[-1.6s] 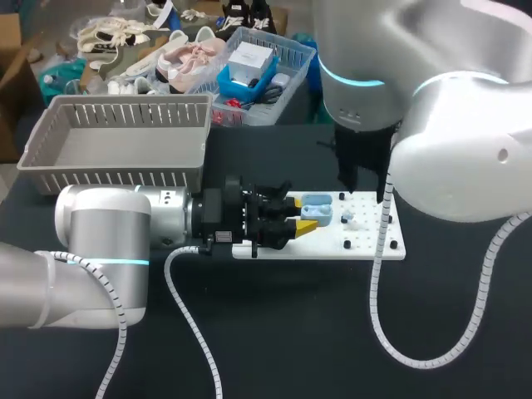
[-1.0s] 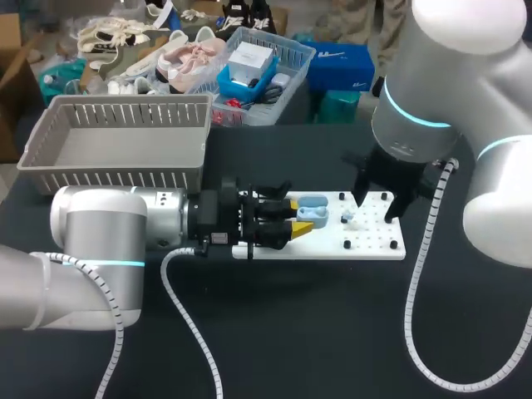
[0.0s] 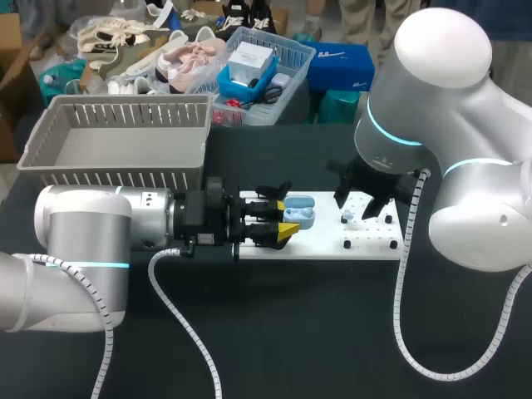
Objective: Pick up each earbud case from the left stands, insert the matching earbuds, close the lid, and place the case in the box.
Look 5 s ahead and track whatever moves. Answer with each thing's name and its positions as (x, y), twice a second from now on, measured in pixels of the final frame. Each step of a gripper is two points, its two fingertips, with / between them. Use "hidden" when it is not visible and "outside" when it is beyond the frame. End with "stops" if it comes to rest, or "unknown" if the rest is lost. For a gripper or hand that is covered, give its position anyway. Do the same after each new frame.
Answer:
light blue earbud: (347, 216) (347, 216) (347, 216) (347, 216) (347, 216) (350, 209) (357, 193) (350, 180) (322, 185) (313, 189) (303, 194)
robot's right gripper: (345, 207)/(365, 216) (341, 213)/(361, 222) (341, 215)/(359, 223) (345, 216)/(357, 221) (346, 217)/(353, 220) (345, 212)/(352, 215) (360, 192)/(367, 195) (348, 176)/(357, 178) (314, 190)/(323, 189) (304, 189)/(313, 188) (297, 193)/(306, 192)

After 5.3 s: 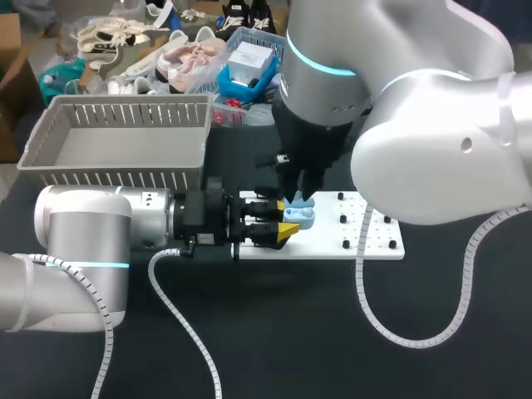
light blue earbud: (298, 197) (298, 199) (296, 204) (293, 204) (293, 206) (293, 207) (293, 210) stops
robot's right gripper: (294, 199)/(303, 197) (295, 201)/(303, 200) (292, 206)/(301, 204) (290, 205)/(298, 204) (290, 206)/(298, 205) (290, 208)/(299, 206) (291, 210)/(299, 208) (284, 210)/(303, 206) (292, 186)/(329, 184) (302, 183)/(355, 185) (304, 190)/(356, 192)

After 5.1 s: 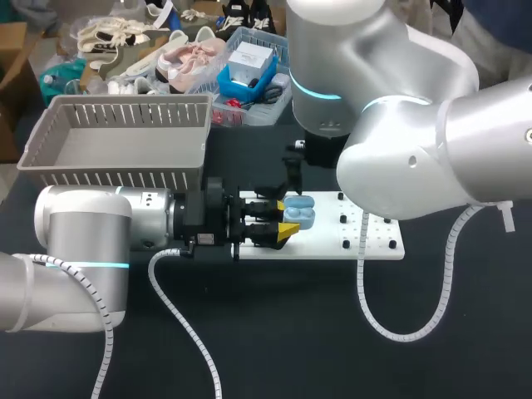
light blue earbud case: (299, 212) (299, 215) (299, 217) (298, 213) (282, 198) (240, 178) (182, 160) (152, 142) (146, 130) (159, 135) (170, 160)
robot's left gripper: (298, 214)/(299, 226) (298, 214)/(299, 226) (298, 214)/(299, 226) (298, 214)/(299, 226) (286, 193)/(288, 204) (239, 180)/(242, 189) (173, 162)/(179, 169) (141, 147)/(148, 153) (141, 133)/(149, 138) (153, 135)/(161, 140) (161, 123)/(181, 136)
robot's right gripper: (305, 192)/(357, 194) (308, 198)/(362, 198) (316, 182)/(371, 189) (348, 188)/(407, 197) (363, 198)/(421, 206) stops

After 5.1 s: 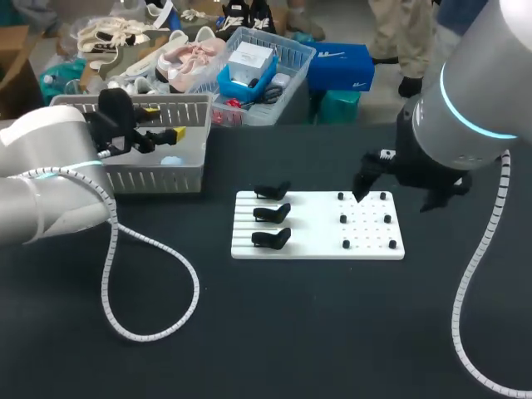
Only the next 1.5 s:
robot's left gripper: (160, 115)/(183, 131) (173, 95)/(196, 119) (206, 107)/(224, 135) (231, 141)/(250, 171)

